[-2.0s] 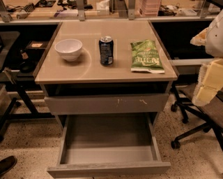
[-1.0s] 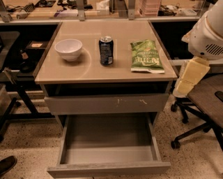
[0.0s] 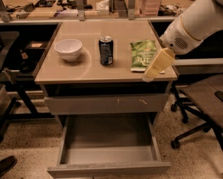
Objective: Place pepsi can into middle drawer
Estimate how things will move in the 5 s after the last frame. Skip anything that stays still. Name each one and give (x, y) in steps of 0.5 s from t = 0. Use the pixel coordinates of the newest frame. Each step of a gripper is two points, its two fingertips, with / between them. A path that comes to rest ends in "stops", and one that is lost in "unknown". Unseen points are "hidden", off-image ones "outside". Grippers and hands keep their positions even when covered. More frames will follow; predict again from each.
robot gripper with yellow fingers: (146, 79)/(161, 39) (132, 76)/(146, 39) (121, 74)/(133, 39) (117, 72)/(128, 39) (113, 69)/(124, 39) (109, 67)/(119, 39) (106, 65)/(115, 38) (102, 62)/(111, 37) (99, 61)/(107, 36) (97, 60)/(104, 38) (97, 56)/(103, 42)

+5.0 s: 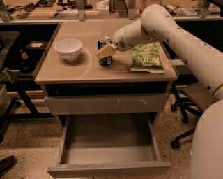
blue pepsi can: (105, 51) (106, 52) (106, 52) (111, 53) (114, 60) (116, 68) (117, 74) (117, 88) (116, 110) (115, 118) (113, 124)
robot gripper with yellow fingers: (97, 56)/(103, 42) (98, 56)/(104, 43) (99, 56)/(104, 43) (102, 57)/(108, 44) (104, 63)/(111, 50) (105, 71)/(113, 57) (106, 77)/(114, 63) (105, 90)/(114, 78) (105, 112)/(116, 101) (105, 118)/(116, 108) (103, 124)/(116, 115)

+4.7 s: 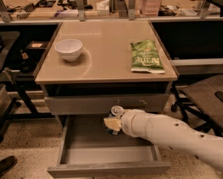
blue pepsi can: (115, 120) (112, 126) (110, 132) (109, 130) (109, 131) (112, 133) (115, 137) (117, 140) (118, 141) (119, 143) (119, 143)
robot gripper with yellow fingers: (105, 121)/(117, 111) (103, 126)/(115, 117) (101, 132)/(114, 124) (100, 129)/(115, 123) (101, 130)/(117, 124) (104, 131)/(120, 127) (107, 135)/(124, 132) (110, 138)/(126, 135) (111, 139)/(127, 136) (112, 140)/(128, 138) (112, 141)/(129, 138)

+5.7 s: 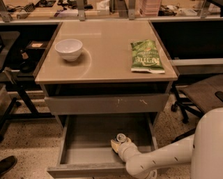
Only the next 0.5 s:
robot gripper with yellow fingers: (112, 141)/(129, 138) (106, 145)/(134, 138)

